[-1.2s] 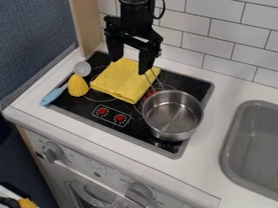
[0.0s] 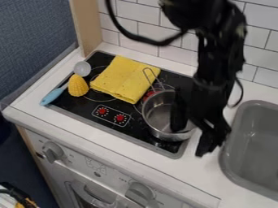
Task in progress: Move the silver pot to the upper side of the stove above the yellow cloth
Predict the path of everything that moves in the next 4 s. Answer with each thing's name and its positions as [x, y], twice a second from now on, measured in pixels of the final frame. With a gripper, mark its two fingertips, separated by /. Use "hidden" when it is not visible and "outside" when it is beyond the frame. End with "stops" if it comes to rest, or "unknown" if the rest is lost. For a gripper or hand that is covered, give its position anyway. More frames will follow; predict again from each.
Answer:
silver pot: [172, 114] [174, 118] [179, 119] [167, 91] [140, 50] [124, 60] [118, 67] [127, 68] [131, 70]
black robot gripper: [175, 131]/[199, 156] [180, 140]/[195, 157] [189, 137]/[196, 145] [179, 104]/[185, 111] [156, 59]/[161, 65] [139, 68]/[144, 74] [132, 74]/[137, 79] [140, 76]/[145, 81] [139, 70]/[157, 79]

